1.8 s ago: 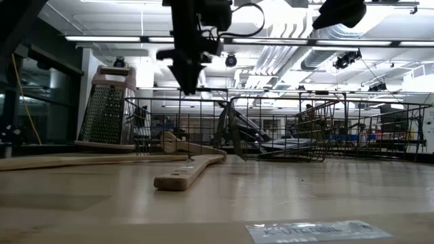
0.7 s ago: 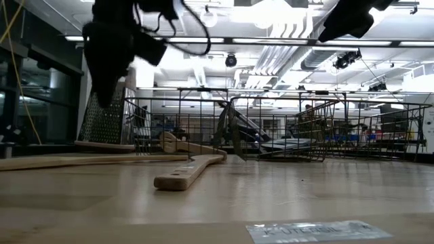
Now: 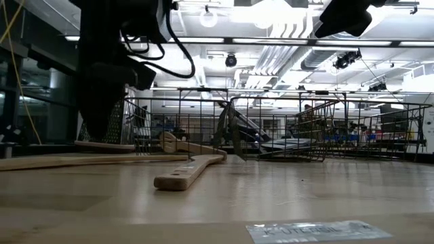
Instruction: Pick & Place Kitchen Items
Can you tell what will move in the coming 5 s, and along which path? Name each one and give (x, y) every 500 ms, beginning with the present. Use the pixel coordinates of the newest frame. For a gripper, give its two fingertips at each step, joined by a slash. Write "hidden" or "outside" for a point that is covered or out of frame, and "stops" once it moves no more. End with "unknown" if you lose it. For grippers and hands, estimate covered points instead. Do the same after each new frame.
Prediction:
flat wooden spatula: (85, 161) (85, 161) (85, 161) (85, 161) (85, 161) (85, 161) (85, 161) (87, 161) (88, 161) (83, 161) (77, 153)
robot's left gripper: (96, 137)/(101, 140) (96, 148)/(103, 151) (97, 150)/(104, 152) (91, 167)/(95, 173) (88, 169)/(95, 176) (85, 171)/(92, 177) (88, 174)/(92, 177) (89, 175)/(90, 176) (84, 175)/(85, 177) (80, 172)/(80, 174) (64, 156)/(63, 158)

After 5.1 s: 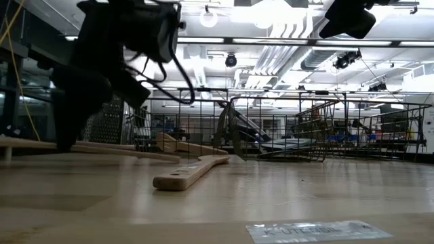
flat wooden spatula: (77, 148) (84, 101) (123, 38) (134, 11) (150, 15) (172, 28) (176, 46) (182, 70) (181, 86) (190, 94) (189, 104)
robot's left gripper: (64, 152)/(62, 153) (75, 108)/(72, 107) (135, 40)/(134, 37) outside (178, 2)/(179, 2) (176, 33)/(175, 33) (176, 48)/(172, 48) (180, 72)/(175, 73) (178, 83)/(173, 84) (183, 90)/(178, 92) (181, 103)/(176, 105)
robot's right gripper: (327, 20)/(322, 37) (327, 20)/(322, 37) (327, 20)/(322, 37) (327, 20)/(322, 37) (327, 20)/(322, 37) (327, 20)/(322, 37) (327, 20)/(321, 37) (327, 21)/(321, 37) (327, 21)/(321, 36) (326, 26)/(320, 41) (323, 29)/(318, 42)

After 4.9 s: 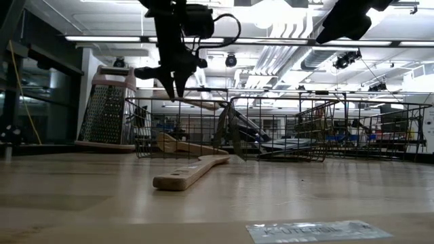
flat wooden spatula: (189, 102) (191, 110) (191, 119) (189, 128) (182, 140) stops
robot's left gripper: (180, 100)/(175, 101) (184, 110)/(179, 112) (188, 112)/(184, 113) (180, 122)/(175, 123) (182, 129)/(171, 132) (182, 116)/(169, 121) (172, 79)/(166, 84) (163, 37)/(168, 36) (156, 54)/(135, 56) (204, 97)/(175, 109) (219, 135)/(185, 149)
robot's right gripper: (324, 29)/(319, 43) (321, 25)/(316, 40) (319, 26)/(315, 40) (318, 24)/(314, 38) (318, 24)/(313, 38) (318, 24)/(314, 38) (318, 24)/(314, 39) (324, 25)/(320, 40) (338, 15)/(329, 32) (339, 14)/(330, 31) (336, 9)/(328, 28)

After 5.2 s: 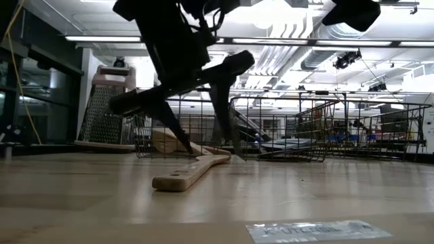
robot's left gripper: (228, 137)/(195, 152) (228, 138)/(195, 152) (227, 139)/(192, 154) (232, 137)/(197, 152) (223, 159)/(189, 171) (198, 174)/(186, 177) (165, 184)/(154, 186) (178, 173)/(164, 174) (190, 169)/(163, 174) (165, 193)/(144, 195) (154, 192)/(141, 192)

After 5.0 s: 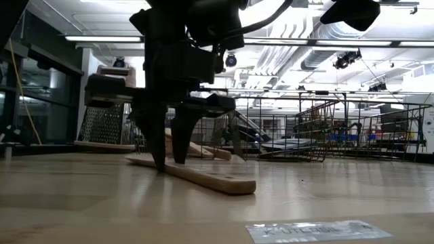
wooden spatula with labelled handle: (193, 175) (156, 124) (157, 73) (177, 41) (193, 30) (195, 49) (189, 69) (184, 85) (176, 96) (177, 107) (178, 119)
robot's left gripper: (154, 192)/(141, 192) (126, 142)/(112, 139) (145, 79)/(133, 76) (196, 15)/(190, 17) (201, 24)/(197, 28) (194, 51)/(191, 54) (191, 68)/(187, 71) (182, 80)/(178, 82) (176, 97)/(172, 99) (180, 111)/(175, 113) (182, 114)/(177, 116)
robot's right gripper: (330, 2)/(323, 22) (331, 4)/(324, 24) (331, 5)/(324, 24) (330, 3)/(323, 23) (330, 3)/(323, 23) (330, 4)/(323, 24) (330, 4)/(323, 24) (331, 5)/(324, 25) (327, 9)/(321, 28) (327, 20)/(321, 38) (327, 20)/(321, 39)

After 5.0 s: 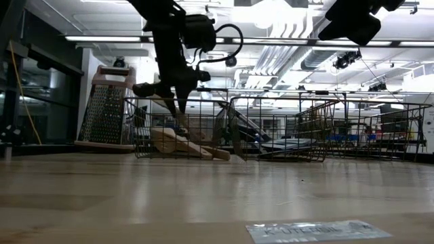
wooden spatula with labelled handle: (178, 119) (181, 128) (183, 138) stops
robot's left gripper: (182, 114)/(177, 116) (187, 114)/(178, 118) (187, 111)/(177, 116) (181, 89)/(173, 94) (156, 68)/(148, 70) (133, 44)/(120, 36) (112, 26)/(90, 13) (77, 51)/(36, 27) (56, 68)/outside (40, 71)/outside outside
robot's right gripper: (327, 20)/(321, 39) (327, 20)/(321, 39) (327, 21)/(321, 39) (327, 21)/(321, 39) (327, 20)/(321, 38) (327, 20)/(321, 38) (324, 14)/(318, 33) (326, 4)/(318, 26) outside/(332, 20) stops

